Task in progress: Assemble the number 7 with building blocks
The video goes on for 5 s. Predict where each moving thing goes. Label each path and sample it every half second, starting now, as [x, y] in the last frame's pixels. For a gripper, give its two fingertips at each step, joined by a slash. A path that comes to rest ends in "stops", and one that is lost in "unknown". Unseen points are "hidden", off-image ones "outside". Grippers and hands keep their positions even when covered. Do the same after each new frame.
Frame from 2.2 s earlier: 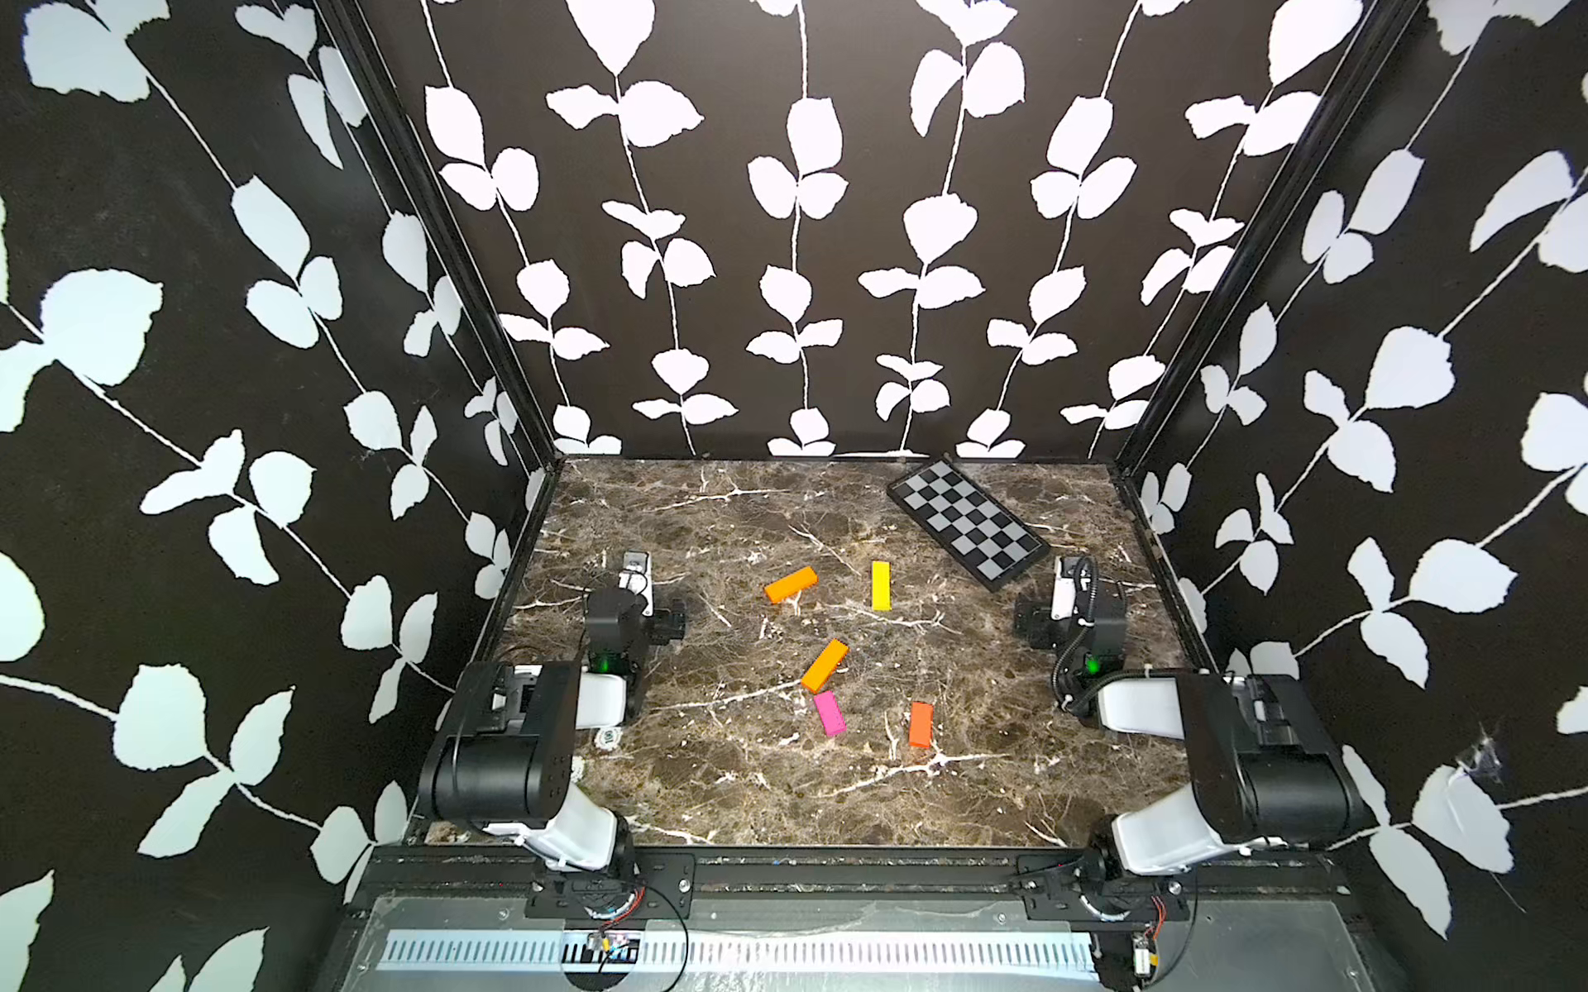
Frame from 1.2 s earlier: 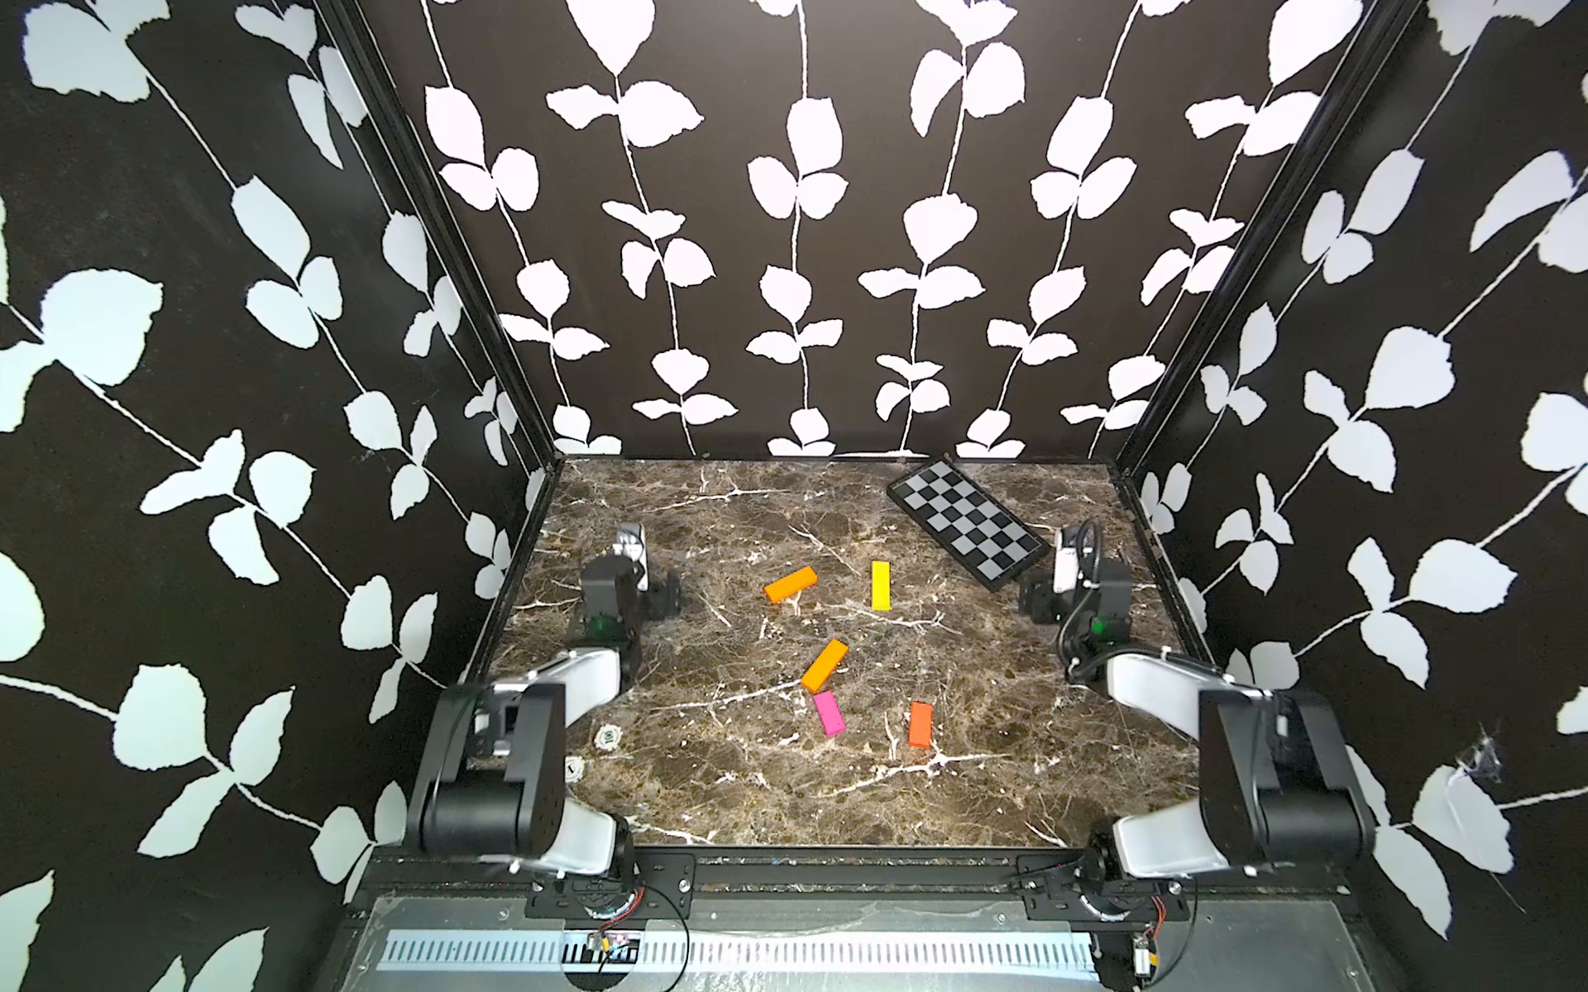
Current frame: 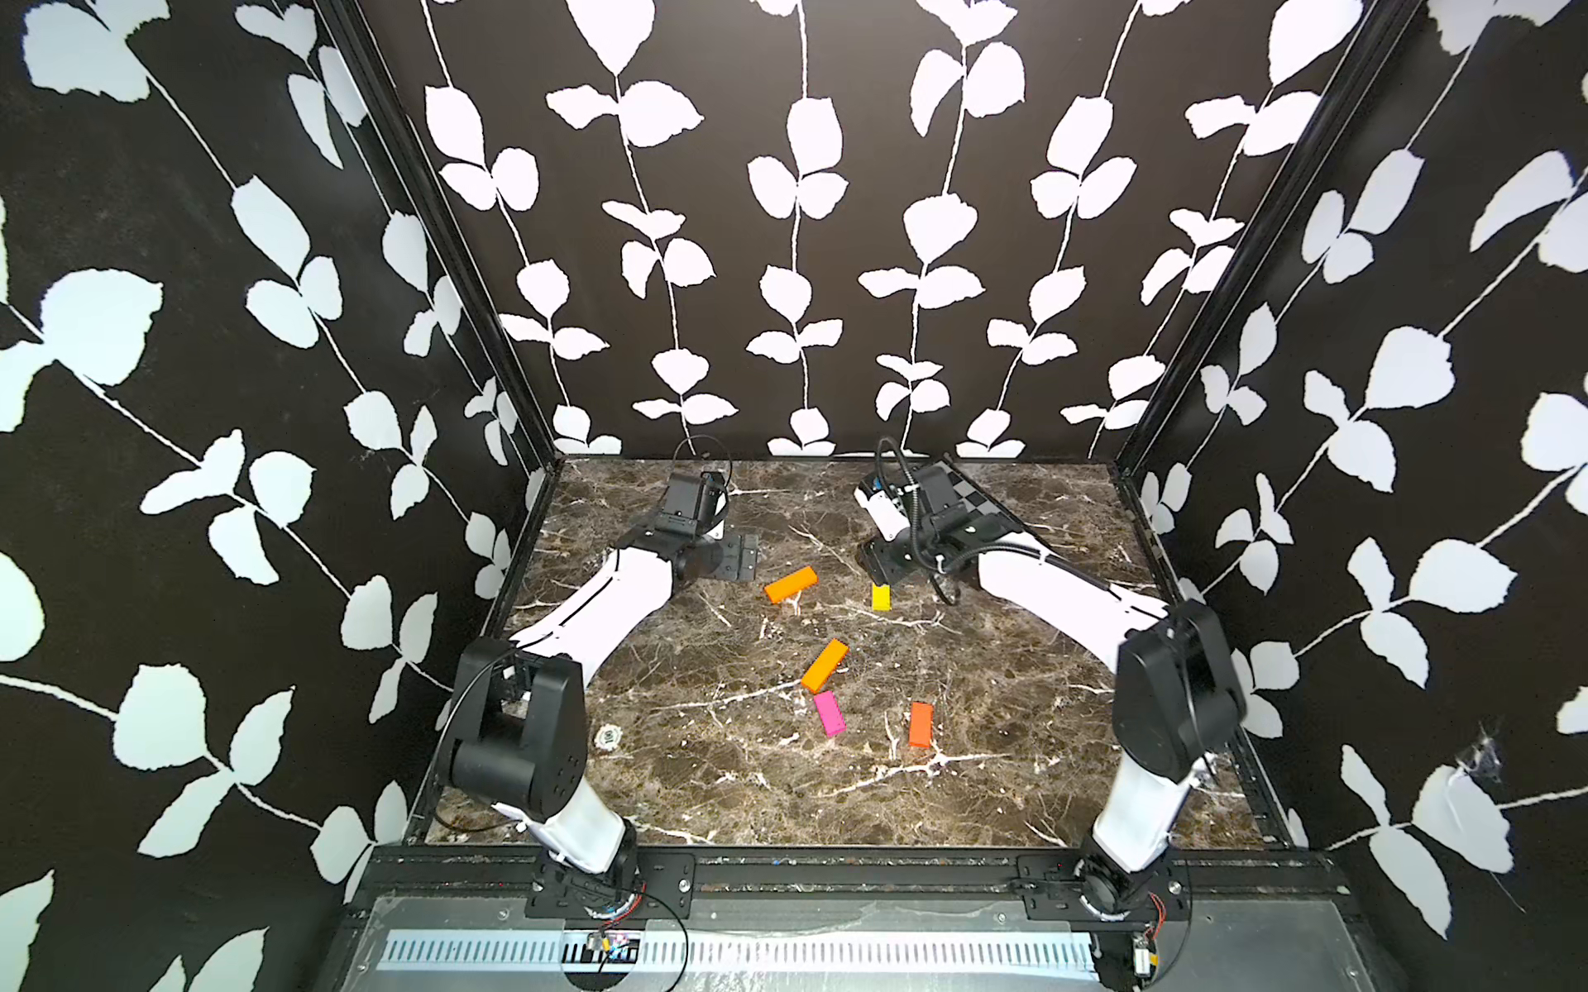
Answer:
left gripper: [754, 583]/[757, 551] [767, 598]/[762, 575] [771, 600]/[763, 582] [774, 599]/[768, 586] [775, 594]/[770, 587] [777, 588]/[772, 583] [777, 581]/[772, 576] [777, 577]/[773, 572] [778, 572]/[775, 566] [780, 565]/[777, 558] [782, 560]/[779, 553]
right gripper: [876, 585]/[858, 560] [821, 598]/[806, 575] [816, 595]/[804, 574] stops

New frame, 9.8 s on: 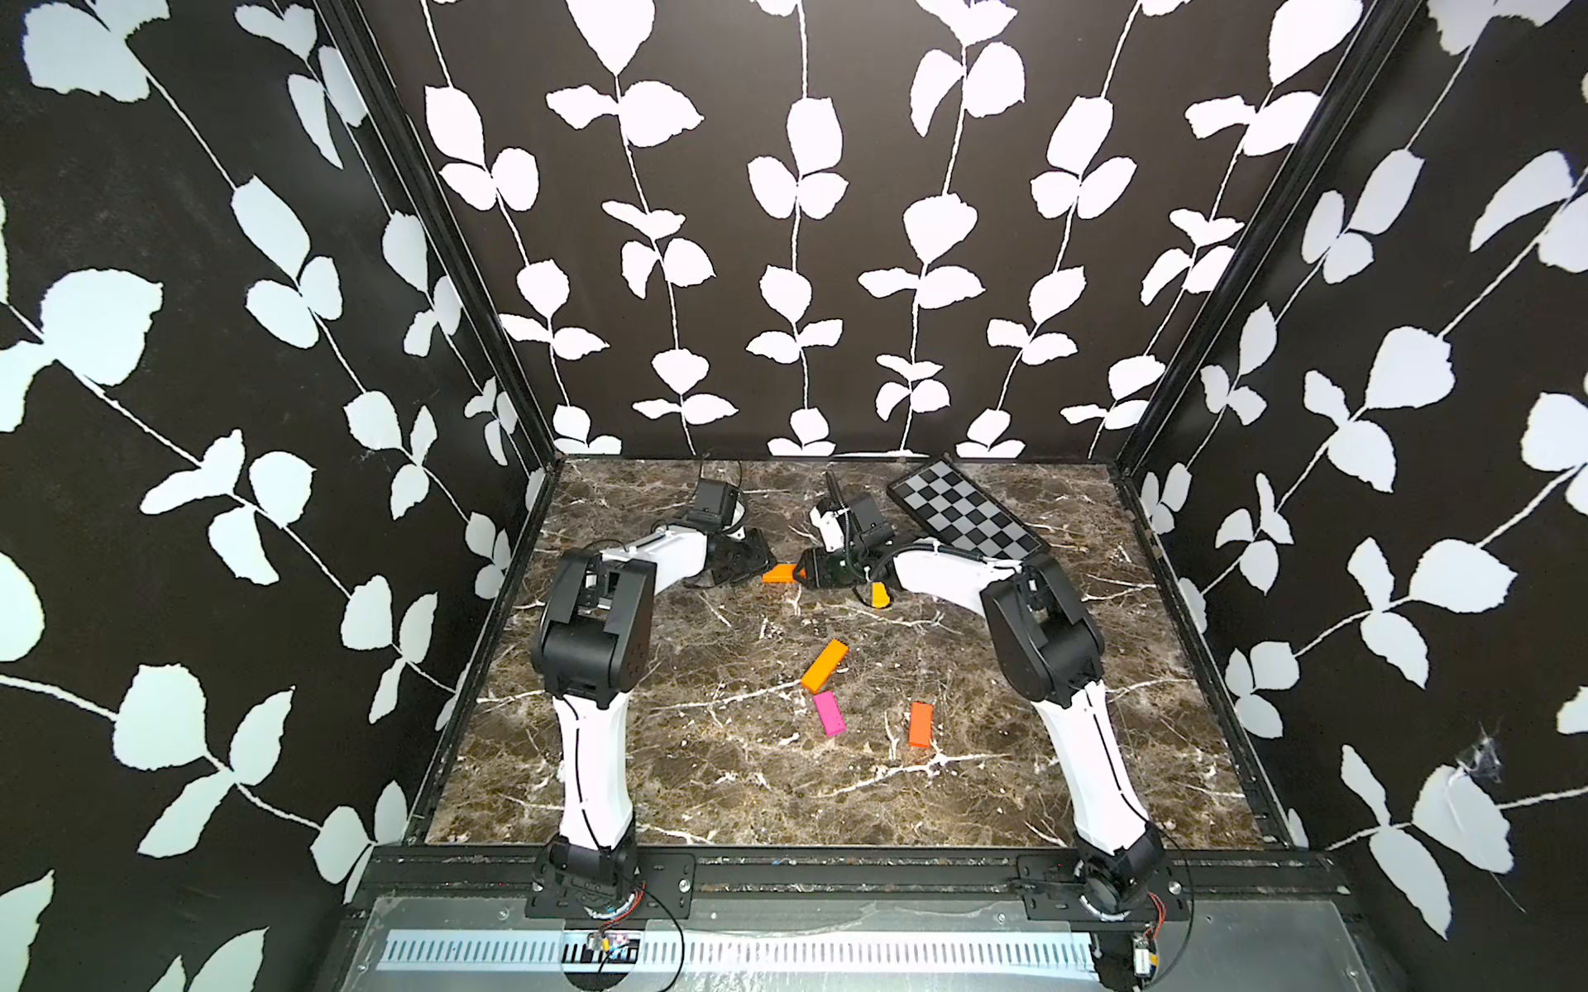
left gripper: [777, 565]/[774, 558] [775, 555]/[772, 539] [774, 557]/[774, 530] [782, 588]/[786, 558] [779, 605]/[784, 573] [769, 610]/[774, 578] stops
right gripper: [797, 583]/[794, 565] [807, 564]/[802, 543] [847, 566]/[840, 538] [884, 594]/[878, 562] [906, 630]/[901, 598] [908, 685]/[898, 652] [906, 729]/[901, 697] [902, 733]/[912, 707] [903, 733]/[930, 722] stops

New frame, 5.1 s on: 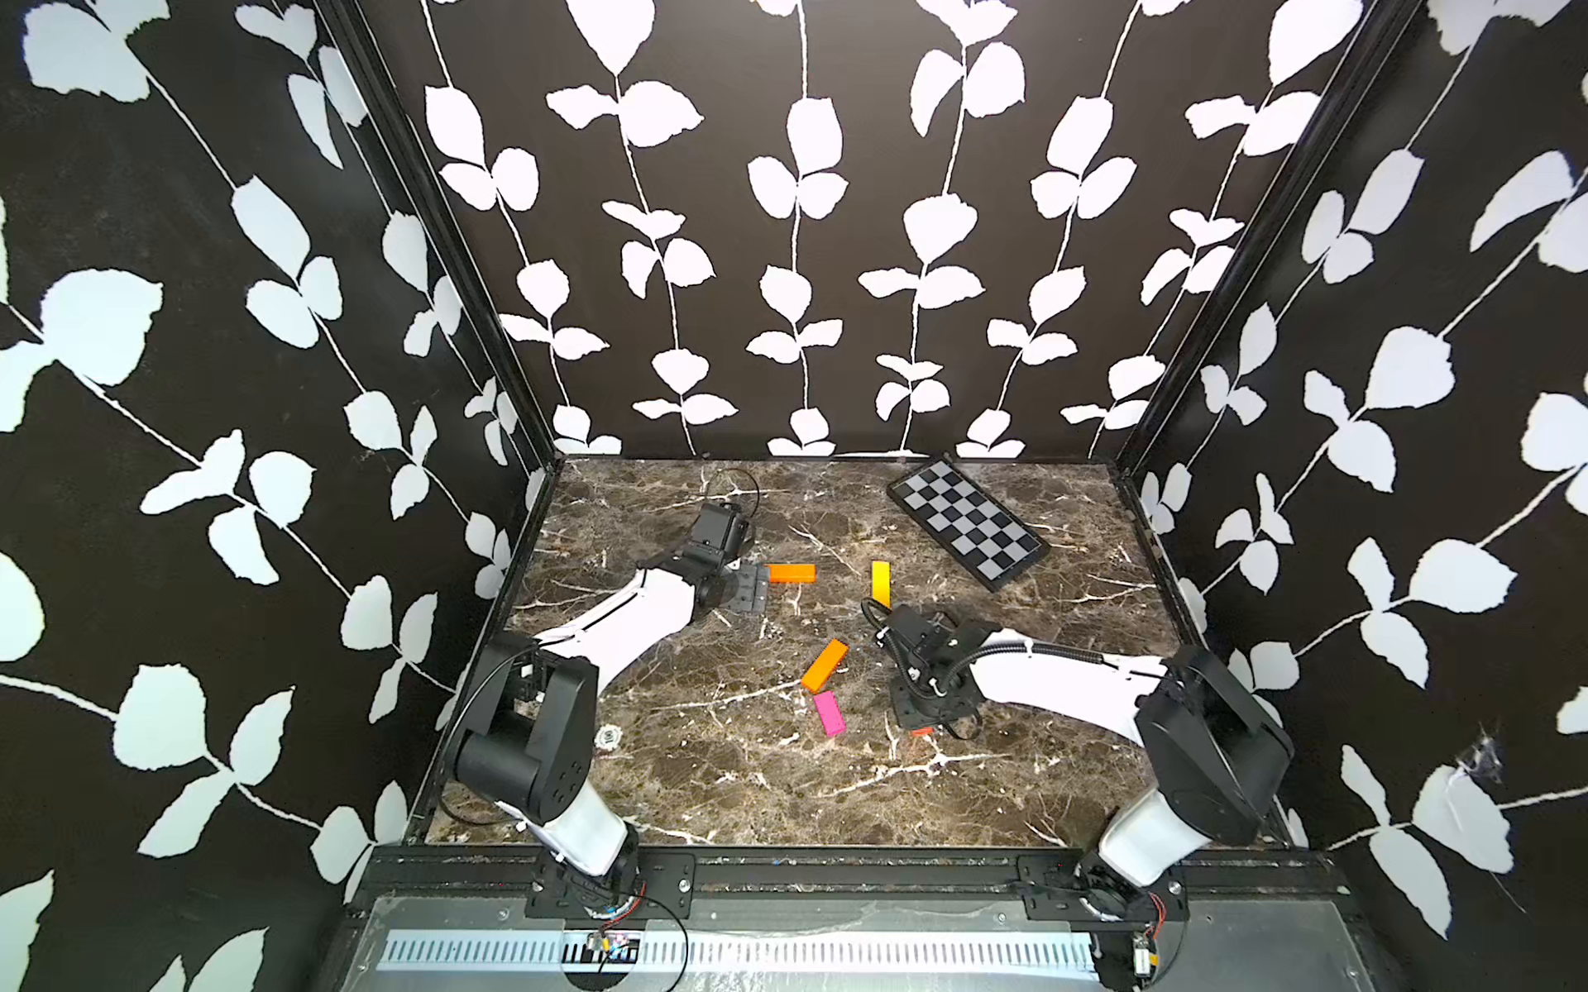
red-orange short block: [918, 714] hidden hidden hidden hidden hidden hidden hidden hidden [841, 575] [839, 575]
right gripper: [906, 722]/[930, 717] [906, 677]/[928, 670] [896, 642]/[913, 627] [878, 619]/[892, 602] [858, 606]/[868, 588] [845, 596]/[853, 579] [844, 590]/[850, 572] stops

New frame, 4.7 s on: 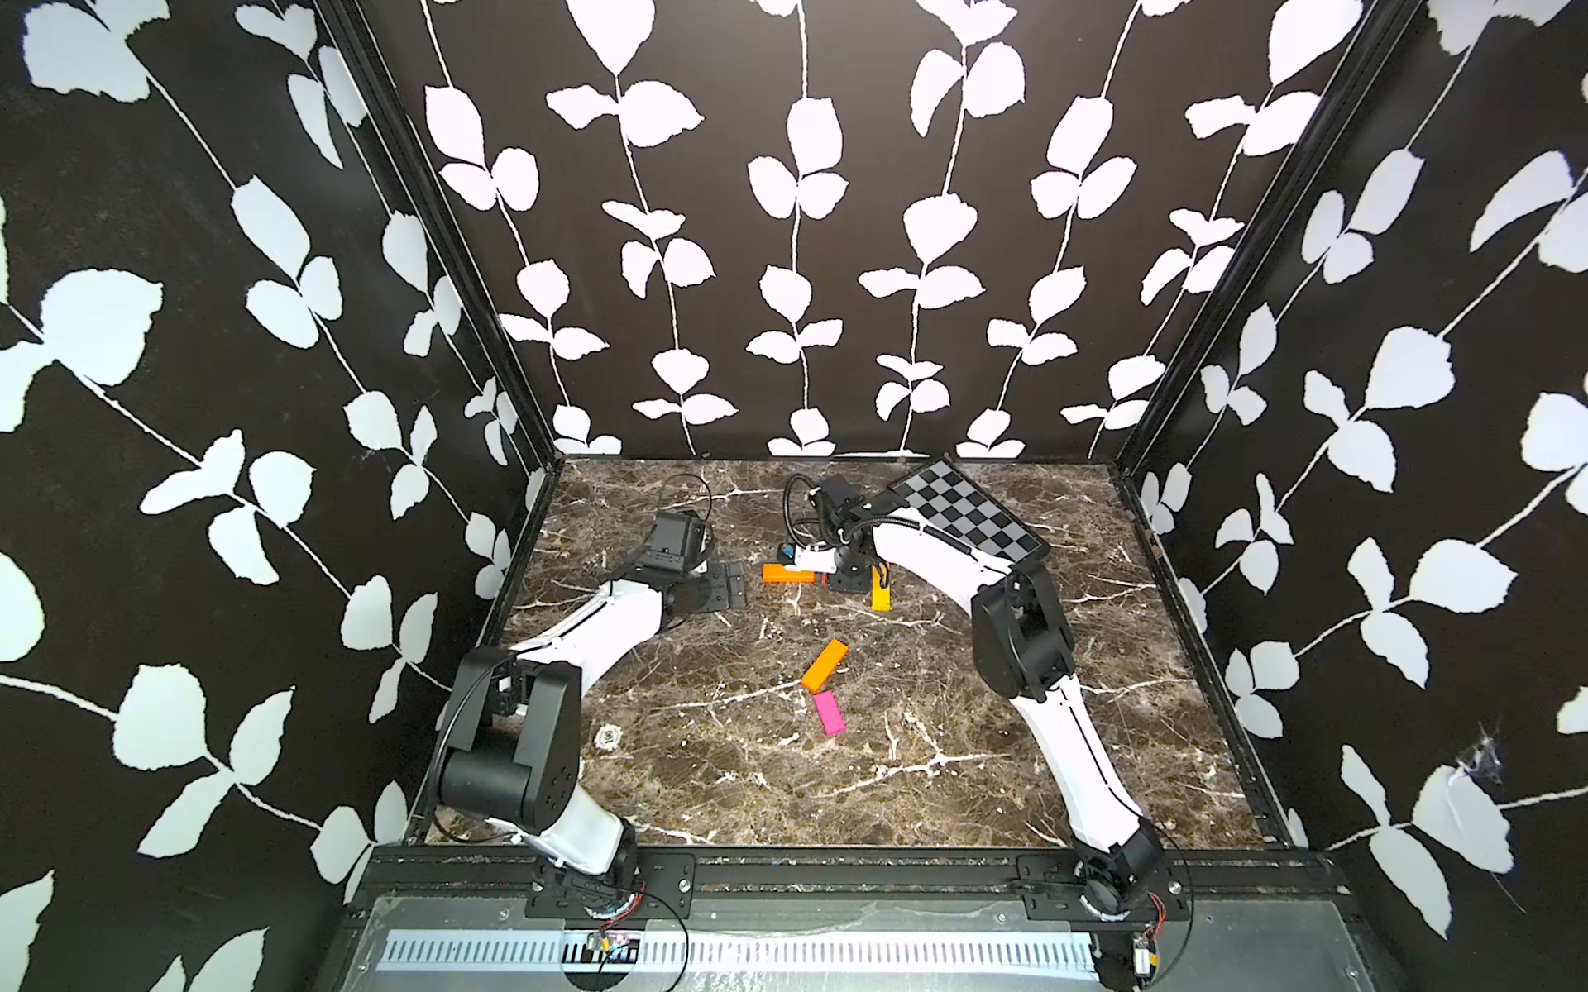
right gripper: [841, 588]/[844, 565] [841, 590]/[844, 563] [841, 590]/[844, 561] [838, 586]/[844, 557] [854, 562]/[850, 535] [875, 552]/[868, 530] [860, 567]/[855, 550] [848, 578]/[846, 566] stops

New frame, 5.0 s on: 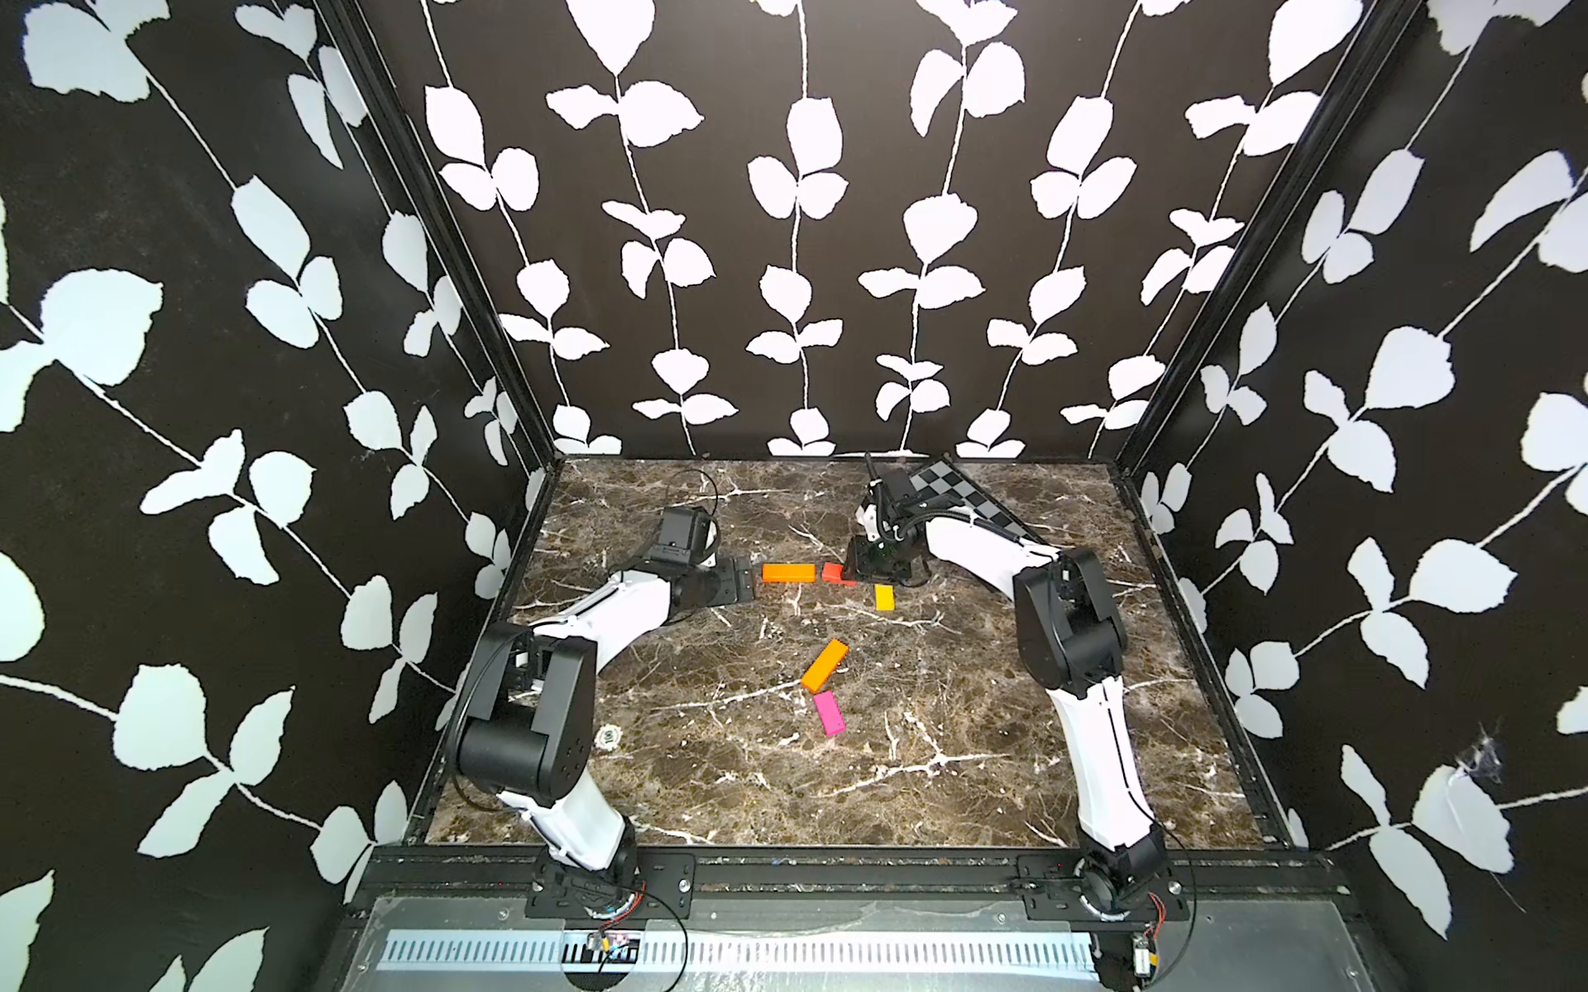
right gripper: [844, 578]/[844, 570] [839, 573]/[839, 565] [836, 573]/[836, 565] [834, 573]/[834, 565] [831, 570]/[831, 563] [830, 569]/[830, 562] [829, 568]/[829, 560] [828, 568]/[828, 560] [822, 568]/[826, 557] [841, 562]/[843, 544] [866, 556]/[863, 531]

